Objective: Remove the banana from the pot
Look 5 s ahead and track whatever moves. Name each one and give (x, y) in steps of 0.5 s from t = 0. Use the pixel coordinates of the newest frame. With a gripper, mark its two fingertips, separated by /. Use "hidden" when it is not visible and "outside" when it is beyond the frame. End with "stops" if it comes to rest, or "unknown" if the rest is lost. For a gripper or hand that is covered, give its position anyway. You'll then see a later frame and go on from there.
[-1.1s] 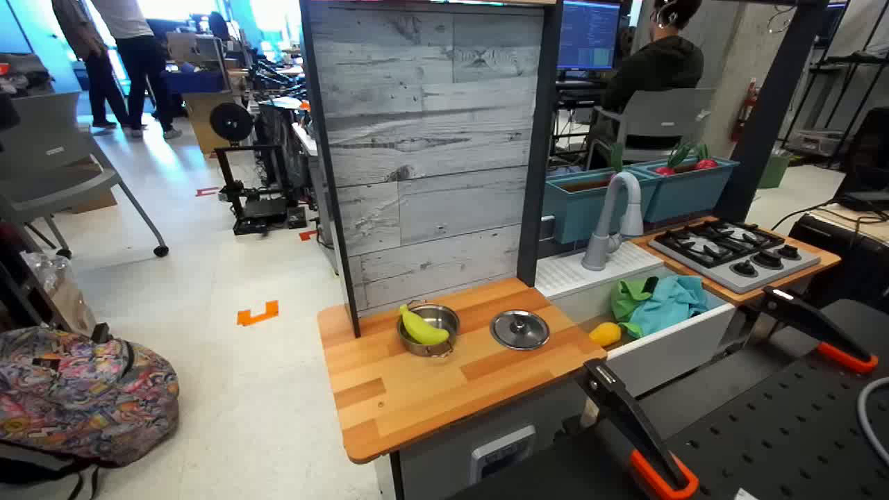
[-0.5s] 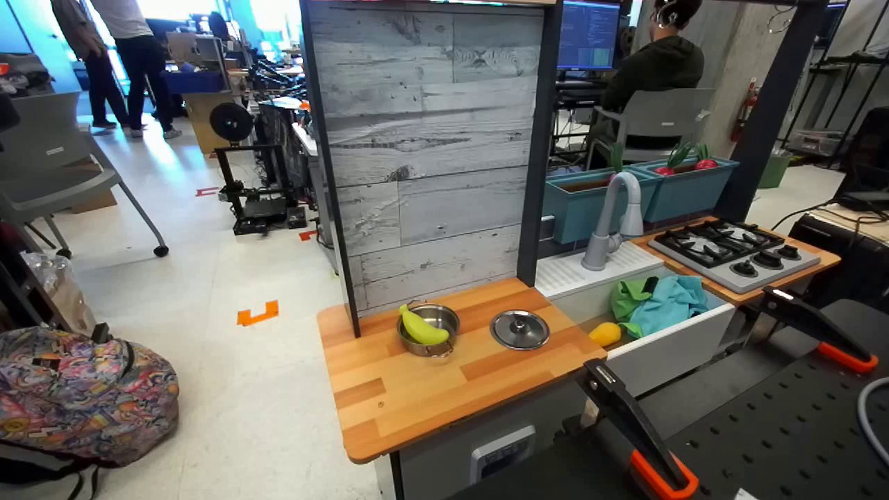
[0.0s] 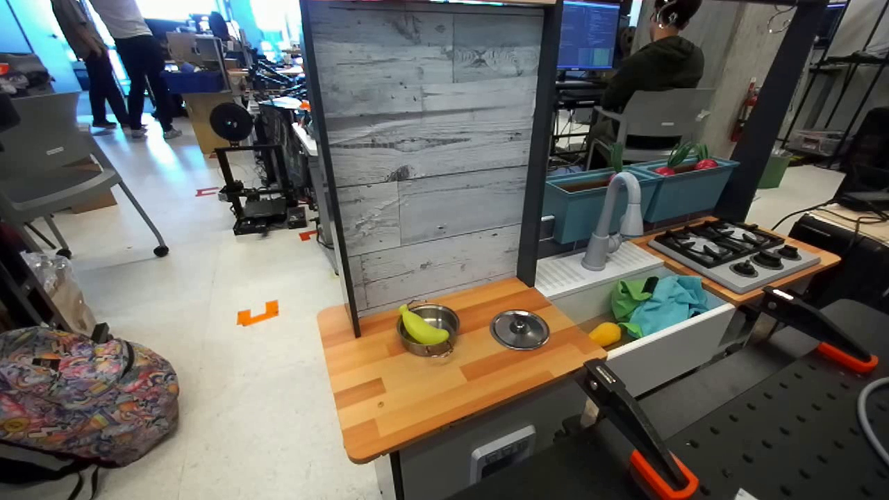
gripper: outside (667, 106)/(587, 79) (551, 181)/(484, 161) (497, 232)/(436, 225) (468, 262)/(412, 263) (462, 262)/(407, 263) (458, 274)/(401, 274) (449, 309)/(392, 313) (445, 305)/(390, 312) (434, 310)/(391, 316) (418, 317)/(405, 319)

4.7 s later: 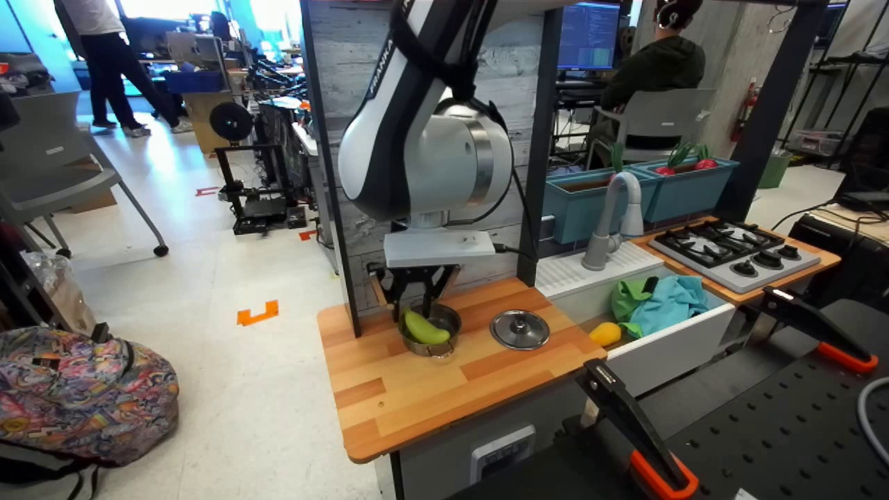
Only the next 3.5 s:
yellow banana: (425, 329) (423, 324) (420, 319) (416, 316) (412, 341) (407, 366) (409, 372) (411, 378)
gripper: (426, 314)/(397, 318) (416, 317)/(405, 319) (414, 318)/(404, 319) (399, 308)/(389, 309) (381, 335)/(370, 337) (389, 358)/(378, 360) (406, 354)/(369, 363) (412, 347)/(353, 361)

